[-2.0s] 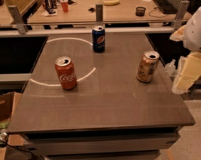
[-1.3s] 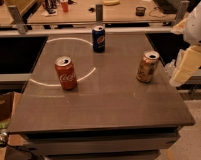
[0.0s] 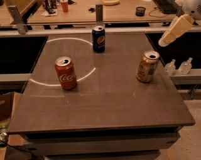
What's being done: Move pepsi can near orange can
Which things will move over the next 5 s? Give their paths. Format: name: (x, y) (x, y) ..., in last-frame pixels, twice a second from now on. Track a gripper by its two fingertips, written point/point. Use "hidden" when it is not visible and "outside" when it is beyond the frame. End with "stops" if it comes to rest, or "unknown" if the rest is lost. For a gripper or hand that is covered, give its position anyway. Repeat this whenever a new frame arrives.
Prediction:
robot gripper: (161, 44)/(164, 37) (151, 36)/(154, 30) (142, 31)/(144, 25) (135, 31)/(138, 24) (128, 35)/(131, 28) (123, 37)/(126, 30) (118, 40)/(122, 32) (110, 43)/(114, 35) (104, 45)/(108, 36) (98, 45)/(103, 36) (94, 44)/(98, 35)

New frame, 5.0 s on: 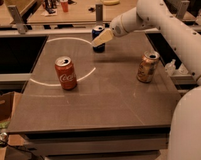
blue Pepsi can: (99, 39) (99, 39) (99, 39) (98, 39) (96, 40) (102, 37) (111, 33) (121, 32) (129, 34) (134, 37) (133, 40)
robot gripper: (94, 44)/(98, 35) (91, 44)/(96, 34) (89, 43)/(94, 34) (90, 40)/(93, 35) (90, 39)/(92, 35) (95, 36)/(97, 32) (104, 32)/(106, 28) (114, 31)/(116, 26) (122, 32)/(124, 28) (126, 36)/(128, 31) (126, 40)/(128, 35)

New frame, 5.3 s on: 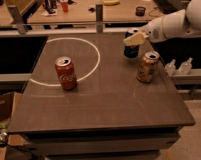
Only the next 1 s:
blue Pepsi can: (132, 43) (135, 46) (138, 48)
robot gripper: (126, 42)/(128, 37) (129, 45)/(131, 40) (133, 48)/(134, 42)

